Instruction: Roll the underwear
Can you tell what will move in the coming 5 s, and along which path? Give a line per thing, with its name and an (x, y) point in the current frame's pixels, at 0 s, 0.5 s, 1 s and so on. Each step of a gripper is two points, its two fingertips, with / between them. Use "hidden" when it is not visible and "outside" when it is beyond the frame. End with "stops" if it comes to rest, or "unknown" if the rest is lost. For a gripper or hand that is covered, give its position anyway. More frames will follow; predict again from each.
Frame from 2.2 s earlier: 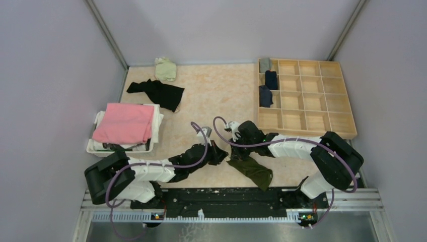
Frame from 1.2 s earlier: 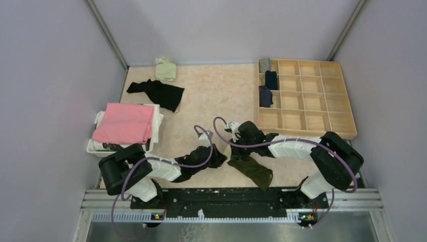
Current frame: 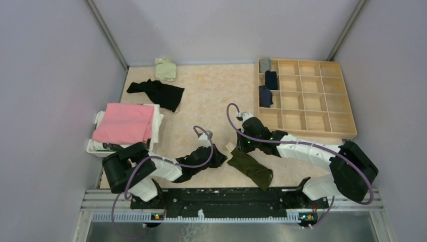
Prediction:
robot's right gripper: (237, 147)/(239, 147) (225, 148)/(231, 144) (224, 148)/(229, 144) (227, 145)/(228, 144) (226, 147)/(227, 147) (226, 154)/(226, 154) (226, 157)/(226, 157) (222, 158)/(225, 157) (221, 156)/(226, 153) (239, 143)/(242, 142) (246, 144)/(247, 143)

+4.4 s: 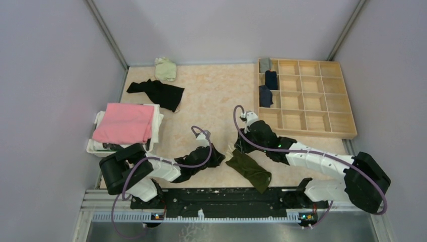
robot's right gripper: (235, 145)/(238, 143) (246, 143)/(248, 143) (237, 146)/(239, 145) (233, 148)/(234, 147) (232, 152)/(234, 151) (232, 149)/(235, 147) (233, 148)/(238, 145) (237, 145)/(243, 142) stops

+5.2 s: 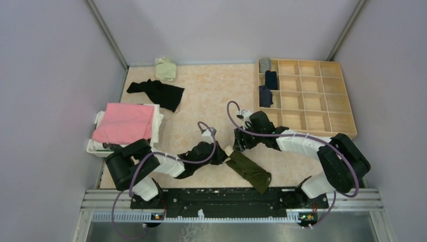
olive green underwear with cream waistband: (248, 170) (248, 170) (248, 170) (247, 169) (246, 168) (246, 168) (245, 170) (238, 162) (233, 155) (229, 151) (225, 146)
robot's left gripper: (228, 154)/(228, 154) (228, 153)/(228, 153) (228, 153)/(228, 153) (226, 152)/(226, 152) (222, 143)/(222, 143) (248, 133)/(248, 133) (240, 151)/(240, 151) (227, 159)/(227, 159) (217, 155)/(217, 155) (210, 146)/(212, 146) (225, 159)/(232, 161)
robot's right gripper: (234, 148)/(241, 144) (231, 152)/(237, 149) (230, 155)/(234, 151) (231, 151)/(238, 145) (243, 148)/(243, 147) (239, 177)/(239, 177) (241, 179)/(242, 179) (247, 167)/(247, 167) (232, 145)/(232, 144) (239, 143)/(240, 143) (241, 162)/(241, 162)

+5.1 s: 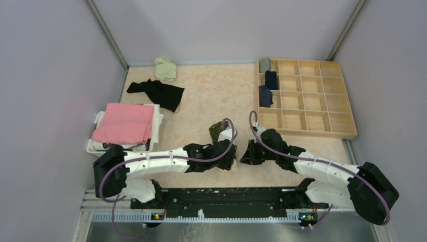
robot's left gripper: (225, 159)/(232, 162) (222, 162)/(228, 164) (225, 162)/(225, 162) (222, 159)/(222, 159) (222, 156)/(222, 156) (226, 154)/(226, 154) (229, 157)/(229, 157) (226, 164)/(226, 164) (228, 164)/(228, 164) (226, 160)/(232, 162) (225, 152)/(225, 152)
robot's right gripper: (240, 160)/(241, 160) (240, 160)/(240, 160) (237, 158)/(238, 158) (231, 157)/(232, 157) (227, 155)/(228, 155) (225, 159)/(226, 159) (225, 159)/(225, 159) (229, 154)/(230, 154) stops

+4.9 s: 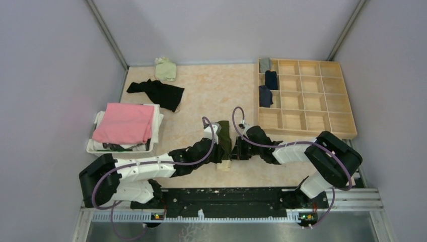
robot's left gripper: (225, 151)/(225, 151) (224, 159)/(224, 159) (225, 160)/(225, 160) (225, 160)/(225, 160) (225, 160)/(225, 160) (225, 161)/(225, 161) (225, 161)/(225, 161) (225, 161)/(225, 161) (216, 162)/(216, 162) (216, 166)/(216, 166) (213, 167)/(213, 167)
robot's right gripper: (228, 157)/(228, 157) (228, 157)/(228, 157) (230, 152)/(233, 151) (231, 142)/(234, 135) (236, 166)/(233, 158) (234, 168)/(229, 161) (230, 169)/(228, 165) (228, 168)/(228, 167) (225, 173)/(225, 173) stops

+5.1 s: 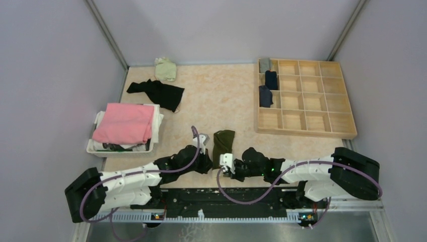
robot's left gripper: (214, 164)/(214, 164) (220, 164)/(220, 164) (221, 166)/(221, 166) (221, 166)/(221, 166) (221, 166)/(221, 166) (213, 157)/(213, 157) (213, 158)/(213, 158) (213, 158)/(213, 158) (214, 159)/(214, 159) (215, 159)/(215, 159) (211, 154)/(211, 154)
robot's right gripper: (223, 174)/(223, 173) (224, 174)/(224, 174) (226, 173)/(226, 173) (228, 166)/(228, 166) (227, 163)/(227, 163) (227, 163)/(227, 163) (226, 163)/(226, 163) (223, 164)/(223, 163) (221, 164)/(221, 163) stops

